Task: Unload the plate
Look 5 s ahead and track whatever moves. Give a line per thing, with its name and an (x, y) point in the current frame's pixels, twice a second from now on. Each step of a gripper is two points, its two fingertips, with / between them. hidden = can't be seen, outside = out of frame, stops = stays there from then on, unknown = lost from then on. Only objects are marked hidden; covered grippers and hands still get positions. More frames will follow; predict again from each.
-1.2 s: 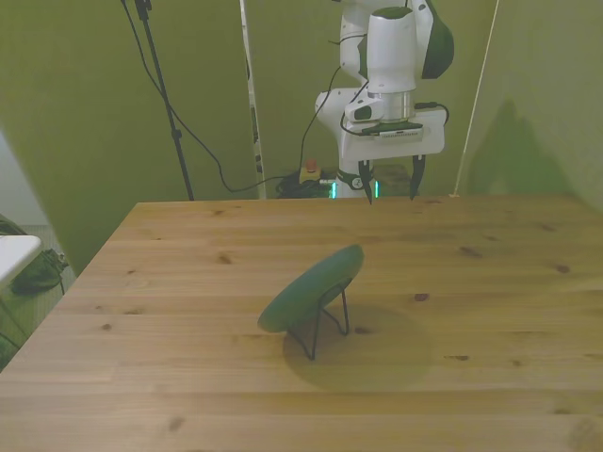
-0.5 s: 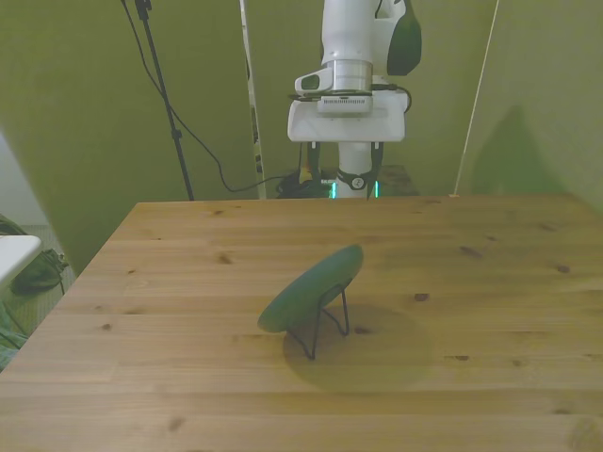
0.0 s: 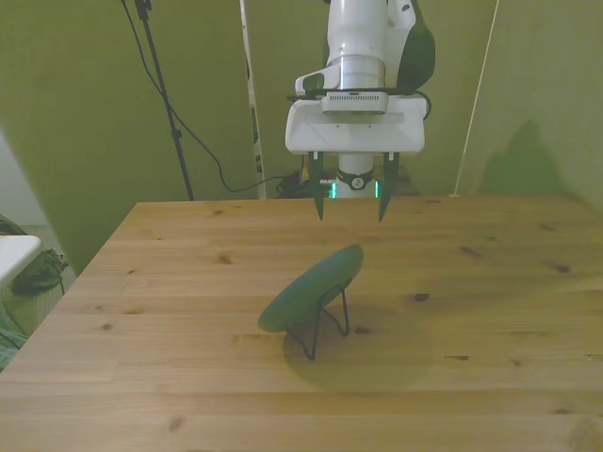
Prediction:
green plate: (311, 288) (311, 288) (311, 288) (311, 288) (313, 290) (315, 291) (317, 293) (361, 242) (408, 221) (449, 309) (426, 349)
gripper: (325, 215)/(379, 216) (338, 215)/(395, 212) (332, 247)/(387, 243) (343, 259)/(398, 254) (352, 260)/(395, 254) (357, 258)/(375, 256) (365, 253)/(365, 253) (380, 210)/(380, 210) (480, 169)/(480, 169) (503, 285)/(503, 285) (491, 329)/(491, 329)

